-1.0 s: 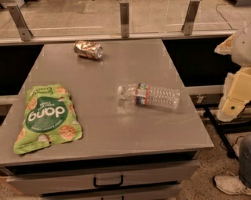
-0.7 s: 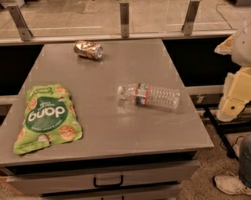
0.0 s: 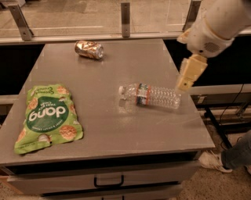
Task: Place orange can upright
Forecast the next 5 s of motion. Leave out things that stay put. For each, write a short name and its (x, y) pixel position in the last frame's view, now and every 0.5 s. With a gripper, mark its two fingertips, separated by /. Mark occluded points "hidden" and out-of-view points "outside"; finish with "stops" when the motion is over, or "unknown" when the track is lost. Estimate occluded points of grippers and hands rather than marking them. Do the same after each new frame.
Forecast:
orange can: (88, 50) (88, 50) (88, 50) (88, 50) (88, 50) (88, 50) (88, 50) (88, 50) (88, 50) (84, 50) (83, 43)
robot gripper: (180, 91)/(178, 39) (146, 76)/(150, 29) (131, 72)/(138, 26) (119, 71)/(128, 27) (99, 66)/(110, 27) (87, 63)/(99, 29) (80, 62)/(92, 31) (75, 62)/(86, 33) (75, 62)/(84, 36) (76, 58)/(82, 42) (78, 50)/(84, 37)

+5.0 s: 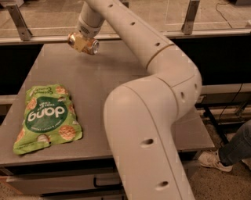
orange can: (83, 43) (96, 34) (110, 28) (120, 30) (129, 32) (141, 35) (152, 45) (157, 54) (158, 58) (161, 63) (162, 65)
robot gripper: (78, 50)/(84, 37) (90, 39)/(97, 28) (104, 32)/(111, 20) (114, 34)/(120, 21) (123, 36)/(130, 22) (135, 40)/(141, 25) (145, 50)/(151, 35) (151, 59)/(156, 44) (153, 63)/(159, 49) (156, 70)/(163, 55) (162, 78)/(170, 54)

